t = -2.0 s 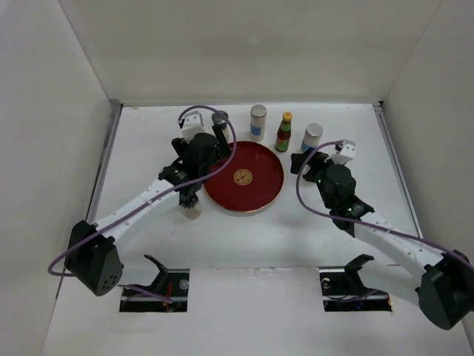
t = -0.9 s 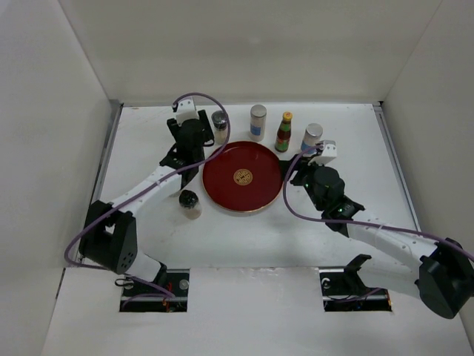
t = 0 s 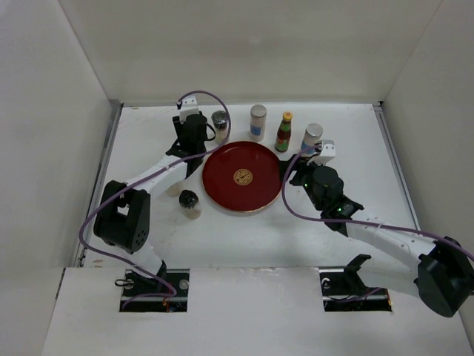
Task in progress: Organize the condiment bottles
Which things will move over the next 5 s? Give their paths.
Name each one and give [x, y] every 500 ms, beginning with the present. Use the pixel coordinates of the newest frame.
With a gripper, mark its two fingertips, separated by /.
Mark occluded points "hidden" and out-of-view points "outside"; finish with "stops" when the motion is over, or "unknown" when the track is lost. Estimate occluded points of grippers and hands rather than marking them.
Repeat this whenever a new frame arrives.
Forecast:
yellow-capped sauce bottle: hidden hidden [214, 136] [226, 139] [231, 139] stops
yellow-capped sauce bottle: [284, 133] [284, 133] [284, 133] [284, 133] [284, 133] [284, 133] [284, 133] [284, 133] [286, 132] [261, 136] [251, 144]
robot's left gripper: [185, 129]/[195, 127] [183, 128]/[193, 127] [198, 115]/[208, 114] [220, 123]/[229, 123] [222, 120]/[242, 118] [204, 138]/[222, 134] [192, 160]/[203, 157] [197, 163]/[208, 160] stops
robot's right gripper: [278, 161]/[295, 161] [278, 161]/[295, 161] [278, 161]/[295, 161] [278, 161]/[296, 161] [277, 161]/[297, 162] [277, 140]/[291, 142] [276, 113]/[297, 115] [281, 119]/[292, 120] [285, 119]/[295, 119] [259, 118]/[269, 117] [246, 133]/[257, 131]

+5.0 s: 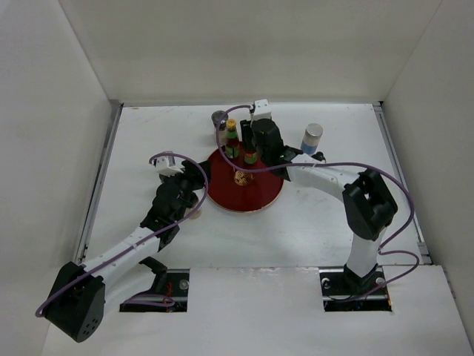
tall blue-label shaker: hidden [258, 122] [258, 122] [258, 122] [258, 122] [269, 127] [276, 133] [268, 149] stops
robot's left gripper: [197, 163]/[208, 160] [198, 163]/[209, 160] [198, 163]/[209, 160] [197, 164]/[208, 161] [196, 164]/[207, 160] [196, 164]/[207, 160] [200, 157]/[212, 153] [200, 138]/[218, 129] [200, 116]/[221, 105] [203, 111]/[226, 105] [205, 122]/[227, 117]
robot's right gripper: [244, 133]/[257, 130] [253, 105]/[274, 103] [251, 112]/[272, 109] [250, 111]/[270, 109] [252, 114]/[268, 113] [265, 118]/[280, 118] [272, 123]/[288, 124] [261, 141]/[279, 141] [265, 146]/[288, 147] [274, 160]/[297, 161] [270, 162]/[293, 163]

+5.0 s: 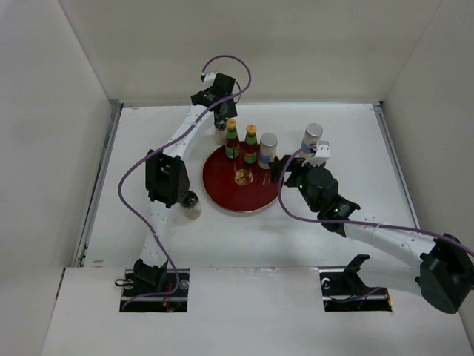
clear-topped salt grinder: [220, 127] [220, 127] [215, 122] [199, 104] [217, 154] [225, 157] stops
black-capped spice jar: [190, 204] [190, 204] [190, 204] [190, 204] [190, 204] [190, 204] [190, 204] [190, 204] [190, 204] [193, 201] [211, 185]
robot's left gripper: [205, 122]/[227, 117] [211, 127]/[229, 123] [205, 121]/[220, 117] [184, 104]/[202, 98] [206, 145]/[224, 143] [215, 151]/[232, 150] [213, 153]/[234, 152] [191, 150]/[215, 147] [175, 197]/[200, 194] [181, 198]/[198, 196] [208, 171]/[226, 170]

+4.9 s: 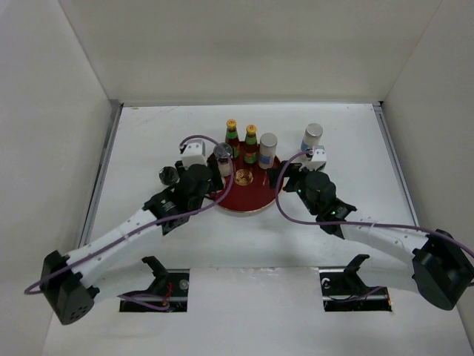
black-capped spice jar: [207, 188] [236, 173] [247, 168] stops
black-capped white jar: [171, 181] [171, 181] [171, 181] hidden hidden hidden hidden [220, 179] stops
black-capped white jar: hidden hidden hidden hidden hidden hidden hidden [313, 170] [313, 170] [313, 170] [287, 165]
robot's left gripper: [200, 173]/[218, 172] [237, 163]/[254, 164] [224, 158]/[249, 160] [159, 181]/[184, 173] [161, 180]/[179, 172] [181, 169]/[200, 164] [209, 176]/[226, 175] [205, 173]/[231, 170] [191, 173]/[213, 167] [192, 175]/[213, 168] [189, 177]/[208, 168]
robot's right gripper: [268, 168]/[290, 168] [272, 165]/[294, 165] [280, 161]/[302, 163] [276, 165]/[298, 167] [273, 168]/[294, 169] [271, 169]/[293, 170] [275, 163]/[297, 164] [299, 156]/[323, 162] [309, 157]/[334, 164] [307, 160]/[325, 164] [285, 158]/[303, 159]

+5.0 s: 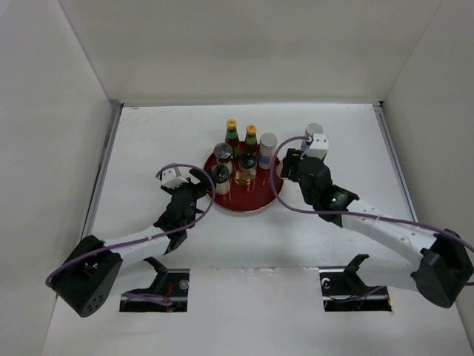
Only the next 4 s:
black-capped white jar: [286, 165] [242, 190] stops
tall blue-label shaker: [311, 141] [311, 141] [311, 141] [311, 141] [310, 142] [301, 157] [276, 173] [267, 179] [267, 179]
robot's left gripper: [189, 177]/[208, 168] [187, 178]/[206, 169] [187, 178]/[205, 168] [184, 179]/[203, 169] [180, 179]/[198, 168] [175, 180]/[195, 167] [171, 184]/[191, 170] stops
robot's right gripper: [285, 158]/[302, 159] [238, 184]/[255, 180] [252, 160]/[277, 156] [306, 127]/[330, 132] [302, 130]/[321, 133] [296, 147]/[314, 149] [258, 171]/[275, 169] [262, 159]/[287, 156] [298, 166]/[323, 171]

